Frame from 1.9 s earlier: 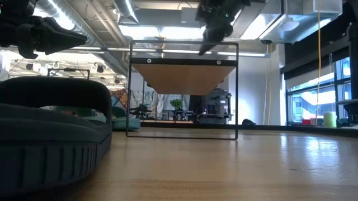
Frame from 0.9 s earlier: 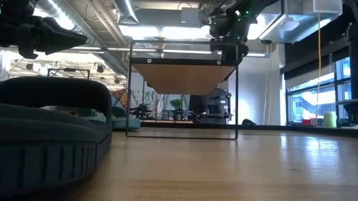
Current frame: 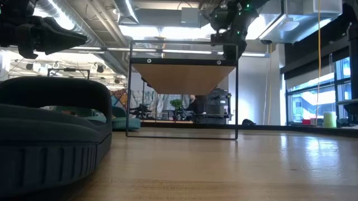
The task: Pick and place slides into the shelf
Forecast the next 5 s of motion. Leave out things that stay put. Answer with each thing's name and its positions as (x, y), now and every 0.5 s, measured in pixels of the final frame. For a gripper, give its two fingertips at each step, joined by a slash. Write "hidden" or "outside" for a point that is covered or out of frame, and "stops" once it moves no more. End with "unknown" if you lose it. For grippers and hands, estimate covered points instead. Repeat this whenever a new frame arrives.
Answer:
black slide sandal: hidden hidden hidden hidden hidden hidden hidden hidden (340, 102) (282, 76) (258, 69)
robot's right gripper: (226, 74)/(225, 75) (221, 47)/(222, 48) (243, 32)/(245, 34) (304, 54)/(307, 52) outside outside outside outside (335, 91)/(335, 90) (269, 63)/(269, 62) (251, 66)/(251, 65)

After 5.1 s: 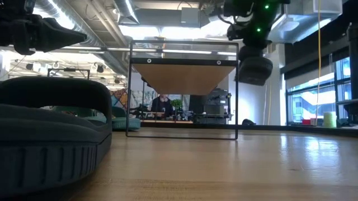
black slide sandal: (255, 69) (256, 88) (253, 104) (261, 117) (261, 123) (260, 124) (256, 124) stops
robot's right gripper: (247, 66)/(247, 66) (239, 83)/(239, 82) (237, 101)/(237, 101) (240, 111)/(239, 111) (245, 118)/(243, 116) (245, 119)/(241, 114) (246, 115)/(240, 106) (252, 108)/(248, 102) (266, 101)/(270, 100) (279, 114)/(288, 111) (274, 126)/(285, 124)

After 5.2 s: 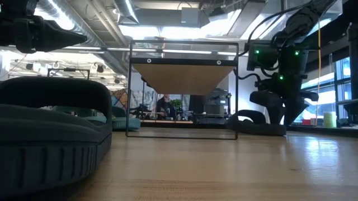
black slide sandal: (255, 124) (255, 124) (255, 124) (255, 124) (255, 124) (254, 124) (249, 124) (240, 121) (232, 119) (224, 118) (218, 119)
robot's right gripper: (276, 130)/(287, 127) (273, 130)/(286, 129) (274, 132)/(287, 131) (272, 132)/(285, 133) (272, 132)/(282, 133) (275, 132)/(279, 132) (270, 127)/(270, 127) (263, 115)/(263, 115) (255, 111)/(255, 111) (250, 122)/(250, 122) (236, 118)/(236, 118)

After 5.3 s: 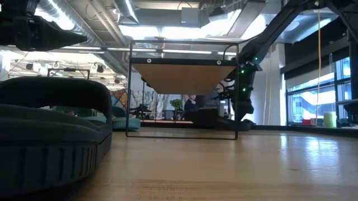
black slide sandal: (214, 120) (213, 123) (213, 123) (213, 123) (213, 123) (213, 123) (213, 123) (213, 123) (213, 123) (211, 123) (205, 123)
robot's right gripper: (238, 125)/(238, 124) (235, 124)/(235, 123) (235, 125)/(235, 122) (235, 123)/(236, 119) (239, 118)/(239, 116) (245, 100)/(245, 99) (247, 100)/(245, 98) (257, 115)/(253, 113) (250, 117)/(247, 115) (254, 127)/(250, 126) (244, 125)/(242, 124)

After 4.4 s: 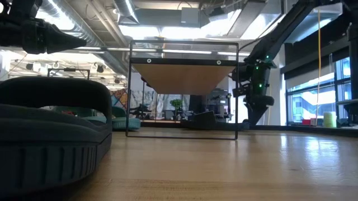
black slide sandal: (213, 123) (206, 123) (202, 123) (198, 122) (193, 122) (189, 122) (186, 122) stops
robot's right gripper: (253, 125)/(250, 124) (244, 125)/(242, 124) (239, 124)/(237, 122) (234, 122)/(232, 121) (230, 127)/(228, 125) (225, 125)/(223, 123) (221, 123)/(220, 122) (224, 125)/(223, 123) (235, 120)/(235, 120) (241, 81)/(242, 83) (239, 36)/(235, 44)

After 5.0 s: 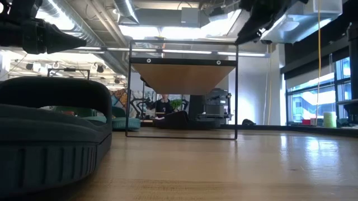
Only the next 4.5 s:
black slide sandal: (49, 136) (49, 136) (49, 136) (49, 136) (49, 136) (49, 136) (55, 135) (65, 133) (76, 131) hidden
robot's right gripper: (239, 36)/(235, 44) (243, 6)/(235, 18) outside outside/(138, 4) (63, 43)/(75, 37) (88, 78)/(94, 65) (100, 88)/(111, 76) (99, 93)/(107, 86) (97, 98)/(98, 97) outside

